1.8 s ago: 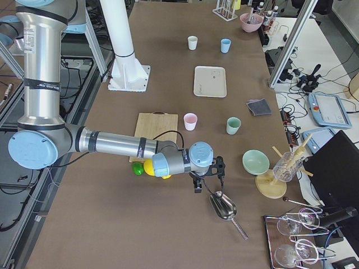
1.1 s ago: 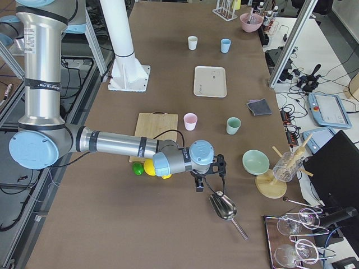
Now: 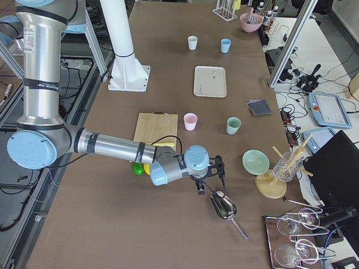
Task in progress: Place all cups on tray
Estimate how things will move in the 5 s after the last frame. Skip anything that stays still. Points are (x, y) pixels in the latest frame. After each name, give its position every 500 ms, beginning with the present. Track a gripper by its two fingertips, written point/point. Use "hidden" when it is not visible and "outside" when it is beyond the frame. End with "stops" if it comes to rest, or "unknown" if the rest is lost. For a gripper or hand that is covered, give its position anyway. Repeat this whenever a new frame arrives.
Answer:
pink cup: (190, 122) (190, 122) (190, 122) (190, 122) (190, 122) (190, 122) (190, 121) (190, 118) (195, 106) (204, 86) (205, 83)
robot's left gripper: outside outside outside outside (204, 4)/(204, 7) (204, 5)/(204, 8) (204, 5)/(204, 8) (203, 9)/(203, 11) (199, 21)/(199, 24) (196, 29)/(196, 32) (195, 34)/(195, 37)
robot's right gripper: (197, 169)/(200, 188) (198, 169)/(201, 188) (205, 158)/(209, 176) (211, 124)/(214, 139) (201, 108)/(204, 122) (193, 116)/(196, 129) (191, 120)/(193, 131) (190, 124)/(191, 125) (197, 108)/(197, 108) (205, 90)/(205, 91) (206, 86)/(206, 87)

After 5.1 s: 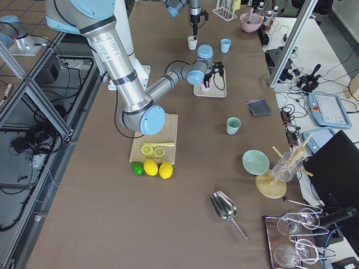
cream cup: (192, 43) (194, 45) (198, 49) (206, 58) (212, 66) (212, 68) stops
green cup: (233, 126) (233, 126) (233, 126) (233, 126) (233, 126) (233, 126) (233, 126) (233, 124) (232, 111) (228, 91) (222, 82)
robot's left gripper: (194, 35)/(194, 38) (193, 39)/(193, 39) (198, 43)/(198, 43) (207, 52)/(207, 52) (212, 61)/(212, 62) (212, 60)/(213, 63) (212, 56)/(213, 61) (213, 52)/(215, 57) (218, 36)/(218, 42) (225, 23)/(224, 29) (227, 23)/(226, 29)
robot's right gripper: (206, 86)/(206, 86) (206, 86)/(207, 86) (208, 83)/(209, 87) (219, 86)/(222, 99) (226, 107)/(229, 120) (232, 123)/(234, 137) (232, 122)/(233, 135) (231, 127)/(230, 133) (233, 118)/(233, 119) (227, 90)/(227, 91) (220, 83)/(220, 84)

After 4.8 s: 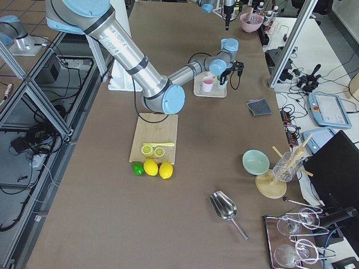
blue cup: (225, 45) hidden hidden hidden hidden hidden hidden hidden hidden (222, 69) (222, 69)
robot's left gripper: (227, 22)/(226, 28) (228, 24)/(228, 30) (227, 30)/(227, 36) (226, 35)/(226, 40) (228, 38)/(228, 39) (231, 43)/(231, 43) (225, 56)/(225, 56) (220, 61)/(221, 63) (223, 47)/(226, 53) (225, 17)/(224, 21) outside
robot's right gripper: (222, 84)/(222, 84) (220, 83)/(219, 83) (220, 78)/(219, 85) (222, 75)/(220, 86) (224, 74)/(222, 85) (228, 71)/(226, 82) (229, 73)/(227, 84) (229, 74)/(227, 86) (232, 75)/(230, 87) (242, 95)/(242, 109) (240, 130)/(242, 147)

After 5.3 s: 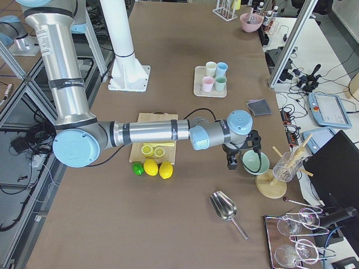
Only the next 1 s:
robot's right gripper: (229, 145)/(232, 163) (219, 152)/(222, 171) (219, 156)/(222, 175)

